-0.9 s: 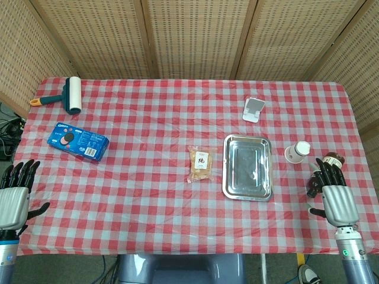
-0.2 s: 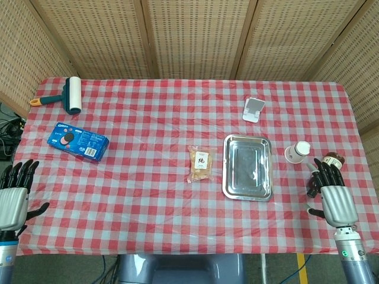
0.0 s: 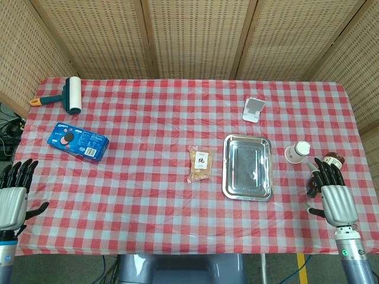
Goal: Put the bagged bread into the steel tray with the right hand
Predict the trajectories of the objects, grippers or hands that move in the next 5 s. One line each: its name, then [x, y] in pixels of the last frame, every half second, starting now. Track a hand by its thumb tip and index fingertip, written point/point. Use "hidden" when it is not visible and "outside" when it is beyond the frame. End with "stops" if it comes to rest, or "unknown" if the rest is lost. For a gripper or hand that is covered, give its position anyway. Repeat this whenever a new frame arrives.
bagged bread: [201, 164] [201, 164] [201, 164] [201, 164] [201, 164] [201, 164] [201, 164] [202, 169] [219, 161] [237, 160] [242, 162]
left robot hand: [48, 203]/[37, 161] [44, 201]/[33, 160] [43, 200]/[30, 159] [42, 201]/[30, 159] [43, 201]/[30, 159] [43, 200]/[31, 159] [43, 200]/[31, 158] [44, 200]/[31, 158] [45, 201]/[32, 159] stops
right robot hand: [309, 210]/[313, 172] [297, 195]/[296, 157] [250, 188]/[236, 153] [222, 192]/[201, 161] [214, 185]/[193, 155] [210, 181]/[190, 151] [210, 179]/[191, 151] [210, 181]/[193, 156] [225, 172]/[211, 146] [245, 169]/[234, 143] [253, 172]/[241, 142]

